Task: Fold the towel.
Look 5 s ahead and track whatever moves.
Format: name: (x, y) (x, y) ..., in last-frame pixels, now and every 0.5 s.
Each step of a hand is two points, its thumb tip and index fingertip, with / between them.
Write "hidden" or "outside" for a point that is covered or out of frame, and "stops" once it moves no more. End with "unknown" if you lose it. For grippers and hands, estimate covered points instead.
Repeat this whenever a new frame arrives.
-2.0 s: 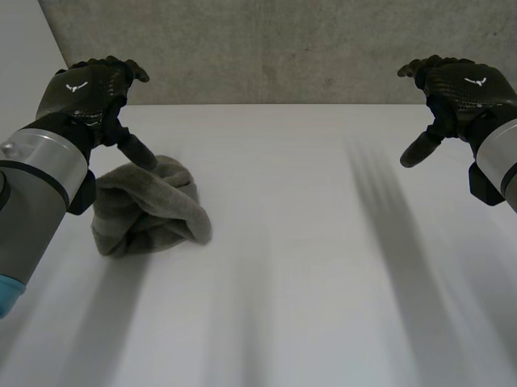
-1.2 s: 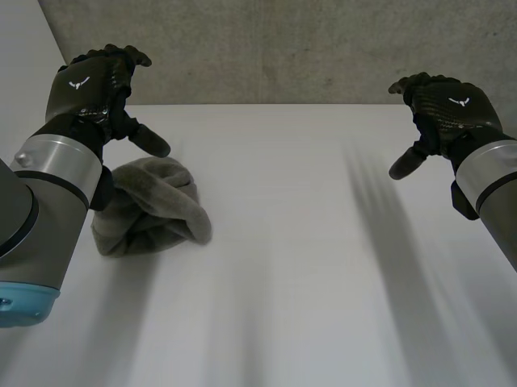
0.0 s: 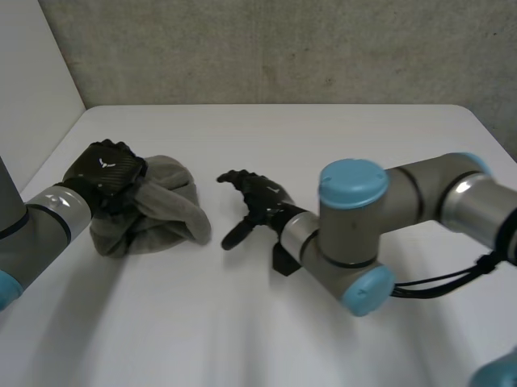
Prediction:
gray towel: (148, 206) (144, 206) (230, 246) (282, 274) (281, 287) (271, 289) (228, 226) (204, 256) (204, 193) (261, 162) (293, 175)
left hand: (128, 208)/(145, 171) (129, 193)/(140, 167) (176, 220)/(189, 187) (201, 248)/(218, 211) (196, 276)/(215, 241) (183, 291)/(200, 256) (158, 147)/(168, 121) (144, 219)/(162, 177) (122, 155)/(135, 116) (135, 168)/(147, 131) (149, 204)/(161, 170)
right hand: (225, 247)/(218, 180) (194, 229)/(191, 201) (288, 226)/(275, 196) (346, 228)/(323, 198) (349, 236)/(318, 210) (343, 237)/(314, 215) (357, 120)/(347, 103) (305, 254)/(263, 198) (328, 143)/(302, 107) (344, 166)/(322, 130) (354, 218)/(332, 182)

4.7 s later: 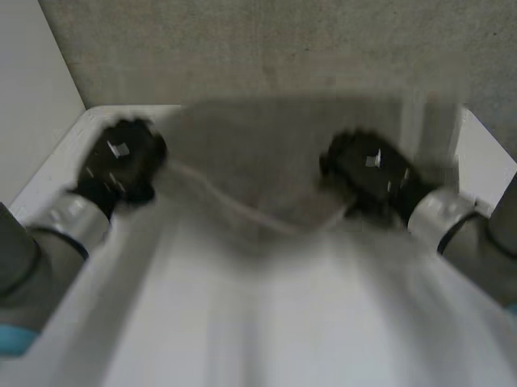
gray towel: (299, 159) (289, 186) (278, 214) (270, 236) (270, 236) (270, 240) (268, 230) (265, 221) (259, 219) (252, 225) (251, 225)
left hand: (150, 193)/(162, 157) (149, 211)/(161, 178) (147, 229)/(159, 199) (143, 241)/(155, 213) (132, 231)/(144, 203) (135, 241)/(146, 212) (136, 246)/(149, 217) (138, 250)/(152, 222) (136, 269)/(154, 232) (131, 292)/(157, 241) (127, 282)/(154, 233)
right hand: (348, 210)/(325, 170) (358, 223)/(337, 191) (368, 236)/(348, 211) (380, 243)/(362, 224) (395, 233)/(378, 218) (386, 254)/(369, 240) (384, 247)/(370, 233) (382, 240)/(370, 227) (381, 236)/(370, 224) (379, 238)/(368, 226) (377, 240)/(366, 228)

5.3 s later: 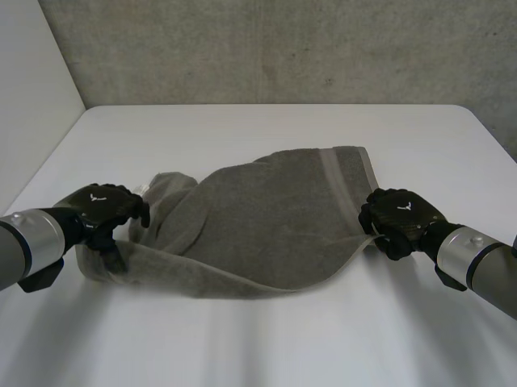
gray towel: (250, 225) (249, 225) (253, 214) (258, 215) (245, 127) (264, 175) (267, 205) (263, 207) (262, 208) (262, 208) (273, 209)
left hand: (120, 272)/(145, 225) (114, 260)/(127, 240) (104, 209)/(112, 187) (106, 177)/(114, 155) (97, 90)/(100, 65) (95, 162)/(101, 138) (122, 178)/(128, 158) (136, 186)/(144, 166) (124, 192)/(135, 141) (126, 221)/(139, 159) (135, 234)/(147, 170)
right hand: (376, 242)/(366, 230) (377, 244)/(367, 232) (405, 191)/(396, 181) (411, 177)/(402, 170) (412, 94)/(404, 79) (428, 139)/(421, 129) (405, 170)/(395, 160) (376, 175)/(364, 161) (386, 171)/(364, 122) (405, 225)/(381, 174) (427, 237)/(413, 212)

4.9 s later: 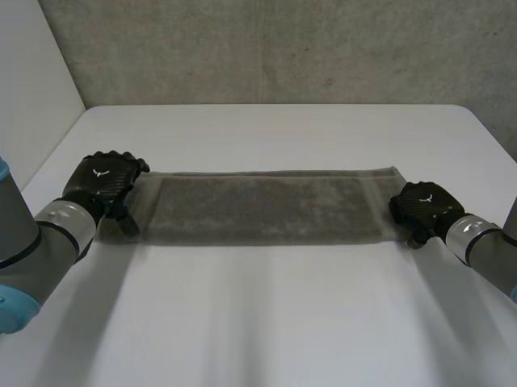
gray towel: (262, 208) (320, 215) (299, 217) (286, 219) (285, 219) (284, 219) (283, 219) (281, 221) (277, 227) (274, 232) (272, 235)
left hand: (135, 234)/(148, 170) (133, 235)/(145, 168) (133, 232)/(145, 164) (173, 227)/(191, 161) (226, 224)/(250, 161) (209, 227)/(227, 165) (191, 231)/(203, 169) (188, 230)/(197, 167) (207, 223)/(216, 157) (226, 216)/(235, 146) (238, 211)/(246, 139)
right hand: (410, 244)/(395, 217) (496, 210)/(484, 192) (325, 231)/(304, 205) (281, 250)/(252, 206) (368, 258)/(337, 199) (366, 253)/(341, 208) (363, 249)/(345, 217) (357, 245)/(342, 215) (344, 243)/(329, 196) (332, 240)/(315, 177) (324, 239)/(307, 165)

